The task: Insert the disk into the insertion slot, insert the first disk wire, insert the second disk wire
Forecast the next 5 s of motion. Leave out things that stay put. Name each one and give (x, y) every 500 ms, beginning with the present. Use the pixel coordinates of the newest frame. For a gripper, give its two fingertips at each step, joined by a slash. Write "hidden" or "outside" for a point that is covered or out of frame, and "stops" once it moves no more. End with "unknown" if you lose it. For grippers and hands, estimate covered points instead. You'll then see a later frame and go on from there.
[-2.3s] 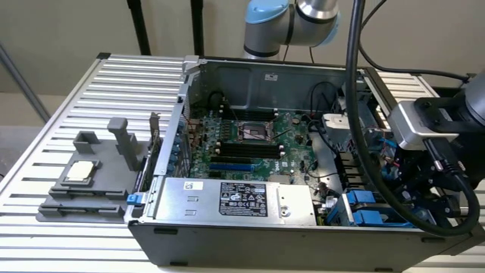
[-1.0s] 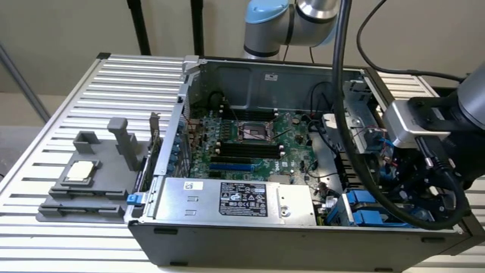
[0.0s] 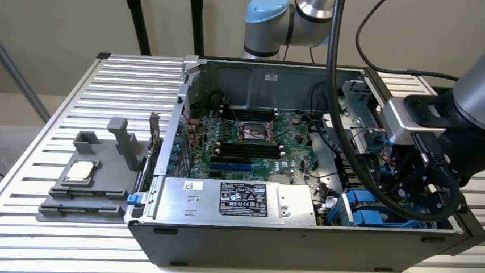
gripper: (379, 141)/(380, 145) (379, 141)/(380, 144) (379, 142)/(381, 145) (379, 142)/(380, 145) (378, 141)/(380, 145) (384, 135)/(388, 142) stops

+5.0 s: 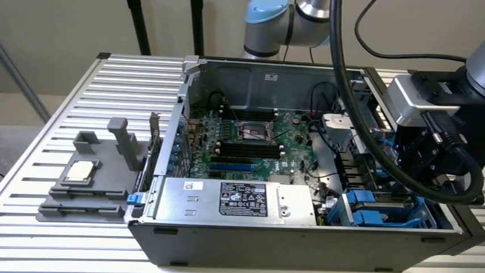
gripper: (385, 134)/(388, 141) (392, 127)/(396, 135) (390, 126)/(394, 134) (385, 125)/(390, 133) (381, 125)/(387, 136) (378, 125)/(384, 136) (377, 124)/(384, 135) (379, 126)/(386, 136) (378, 125)/(385, 136) (379, 128)/(383, 133) (379, 131)/(381, 134)

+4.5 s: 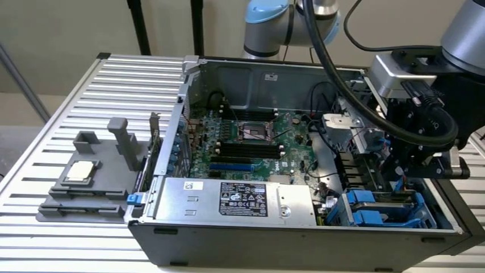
blue disk cable: (396, 162) (395, 164) (394, 166) (393, 169) stops
gripper: (379, 128)/(383, 133) (379, 131)/(381, 134) (378, 135)/(380, 138) (378, 140)/(380, 143) (377, 141)/(379, 144) stops

